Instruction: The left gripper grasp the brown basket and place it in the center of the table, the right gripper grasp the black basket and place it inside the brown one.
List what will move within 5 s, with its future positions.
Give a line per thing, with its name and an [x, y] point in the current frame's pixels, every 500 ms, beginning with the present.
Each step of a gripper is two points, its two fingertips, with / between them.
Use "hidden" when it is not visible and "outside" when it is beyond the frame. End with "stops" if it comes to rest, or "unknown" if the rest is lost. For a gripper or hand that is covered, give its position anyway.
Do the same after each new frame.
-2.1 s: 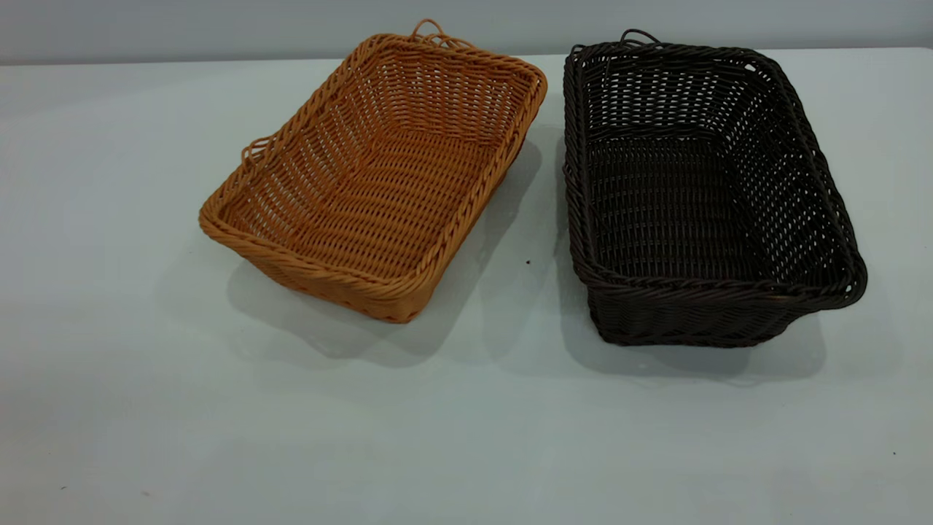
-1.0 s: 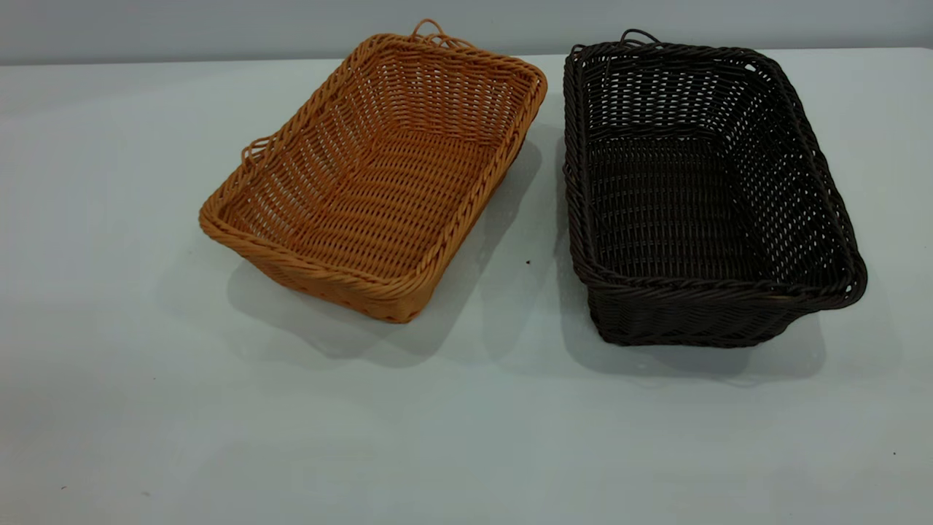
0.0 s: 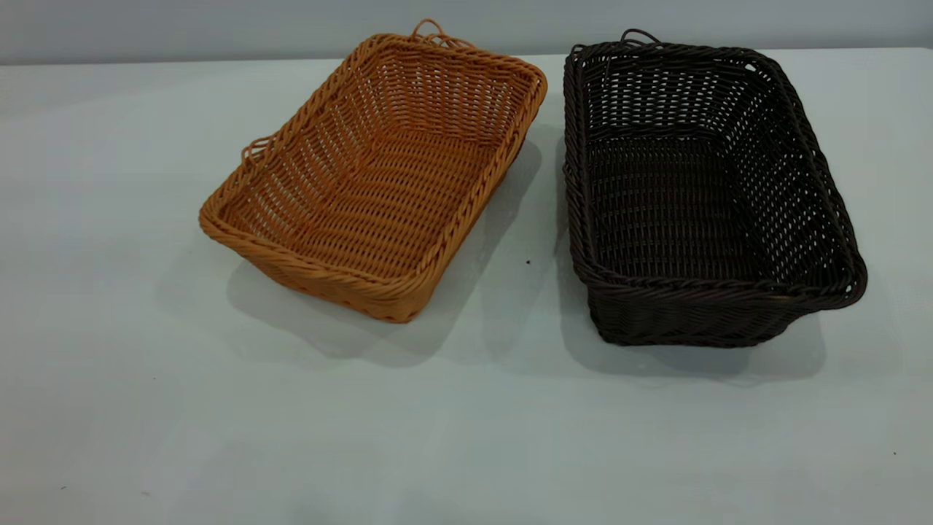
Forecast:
brown wicker basket: [376, 178] [376, 178] [376, 178] [376, 178] [369, 144] [350, 90] [335, 89] [328, 127] [425, 209] [465, 233] [475, 233]
black wicker basket: [704, 194] [704, 194] [704, 194] [704, 194] [704, 194] [704, 194] [710, 159] [721, 96] [769, 55] [699, 66] [588, 91]
robot's left gripper: outside outside [147, 12]/[206, 17] [273, 101]/[320, 109] [307, 134]/[314, 135] outside outside [267, 17]/[273, 19] [431, 121]/[431, 127] [495, 130]/[494, 157] outside
robot's right gripper: outside outside outside outside outside [716, 224]/[773, 297] [686, 277]/[730, 341] [768, 190]/[774, 199] outside outside outside

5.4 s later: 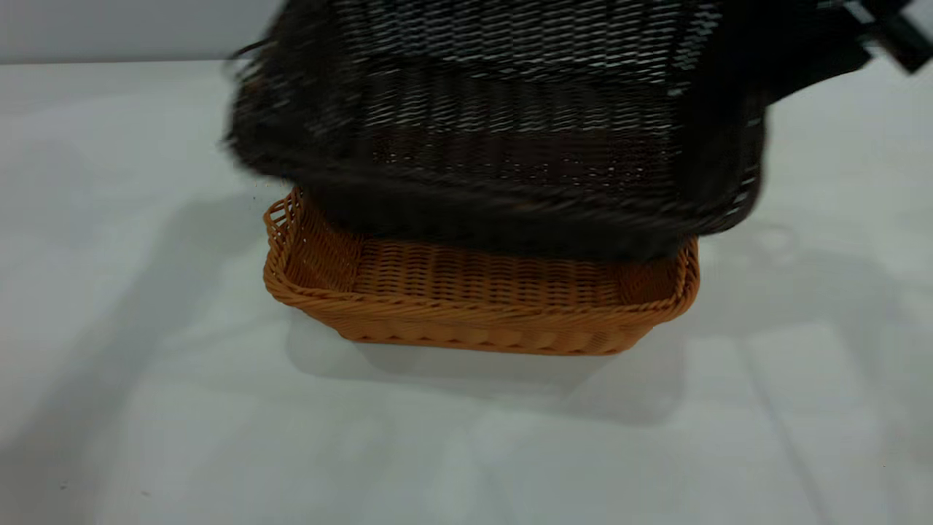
black wicker basket: [499, 111] [444, 167] [503, 174] [500, 183] [497, 192] stops
robot's right gripper: [726, 92]/[734, 98] [646, 167]/[655, 171] [681, 157]/[689, 160] [668, 171]/[688, 180] outside outside stops

